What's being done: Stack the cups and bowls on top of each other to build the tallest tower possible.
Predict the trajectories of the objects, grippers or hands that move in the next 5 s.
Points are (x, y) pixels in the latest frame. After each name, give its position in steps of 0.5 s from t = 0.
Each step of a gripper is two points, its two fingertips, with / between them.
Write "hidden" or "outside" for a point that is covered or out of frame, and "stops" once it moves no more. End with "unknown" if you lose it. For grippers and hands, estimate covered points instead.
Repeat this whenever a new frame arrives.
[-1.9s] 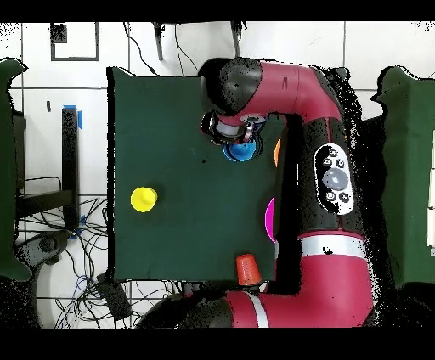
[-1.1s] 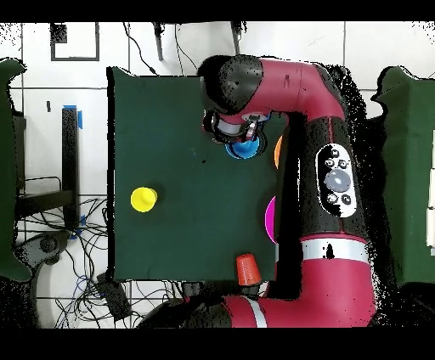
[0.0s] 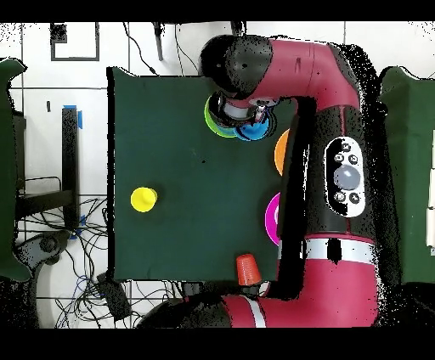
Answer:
light blue cup: (251, 125) (248, 122) (242, 115) (241, 114) (242, 115) (243, 116) (243, 116) (247, 115) (251, 113) stops
gripper: (239, 119)/(239, 119) (235, 118)/(235, 118) (229, 109)/(229, 109) (228, 109)/(228, 109) (229, 109)/(229, 109) (229, 111)/(229, 111) (230, 111)/(230, 111) (234, 111)/(234, 111) (239, 106)/(239, 106) stops

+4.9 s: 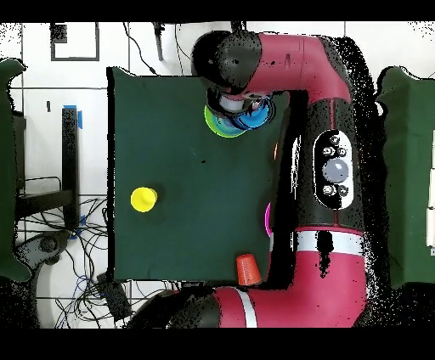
light blue cup: (252, 112) (252, 113) (250, 116) (249, 119) (246, 118) (244, 116) (243, 115) (249, 115) stops
gripper: (240, 106)/(240, 106) (240, 106)/(240, 106) (238, 111)/(238, 111) (236, 115)/(236, 115) (228, 114)/(243, 118) (227, 114)/(241, 118) (226, 114)/(240, 118) (227, 113)/(242, 117) (229, 110)/(245, 114) (229, 106)/(245, 110) (219, 101)/(235, 105)

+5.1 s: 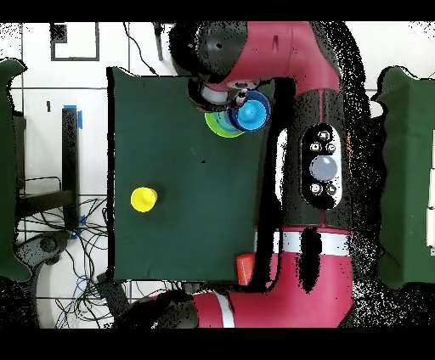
gripper: (211, 99)/(228, 104) (178, 103)/(195, 106) (155, 126)/(172, 128) (155, 150)/(171, 151) (166, 167)/(181, 168) (171, 178)/(186, 179) (177, 178)/(191, 179) (179, 174)/(193, 175) (177, 179)/(191, 180) (170, 187)/(183, 187) (160, 190)/(173, 191)

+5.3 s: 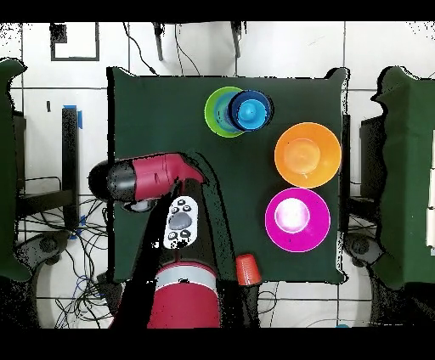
gripper: (156, 191)/(169, 191) (150, 190)/(163, 190) (155, 193)/(168, 194) (162, 193)/(174, 193) (166, 196)/(178, 197) (161, 190)/(173, 191) (153, 183)/(167, 185) (143, 179)/(156, 181) (141, 186)/(154, 188) (134, 192)/(147, 193) (133, 193)/(146, 194)

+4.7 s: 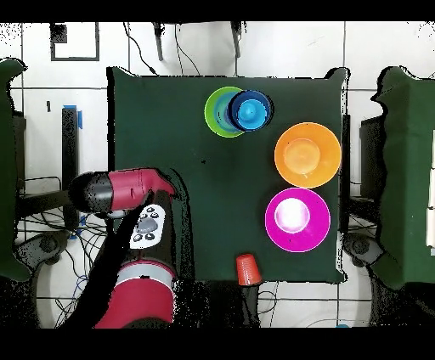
yellow cup: hidden hidden hidden hidden hidden hidden hidden hidden (152, 207) (155, 203) (159, 196)
gripper: (133, 192)/(146, 193) (134, 194)/(146, 195) (134, 194)/(147, 195) (134, 193)/(147, 194) (134, 193)/(147, 194) (133, 192)/(145, 194) (126, 195)/(139, 196) (126, 200)/(139, 201) (137, 205)/(148, 205) (151, 201)/(151, 201) (154, 195)/(154, 195)

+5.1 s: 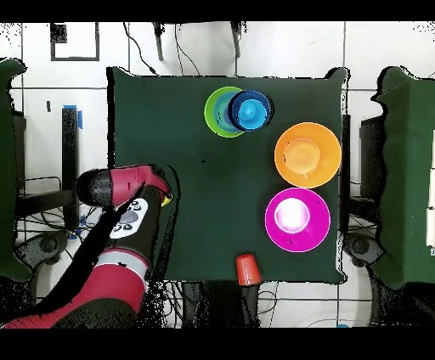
yellow cup: (159, 194) (170, 176) hidden hidden (179, 146) (199, 134) (234, 126) (245, 115) (255, 109) hidden hidden
gripper: (154, 193)/(154, 193) (166, 170)/(166, 170) (187, 145)/(187, 145) (181, 141)/(181, 141) (162, 141)/(162, 141) (190, 127)/(190, 127) (224, 117)/(224, 117) (230, 105)/(230, 105) (240, 102)/(240, 102) (259, 101)/(259, 101) (260, 104)/(260, 104)

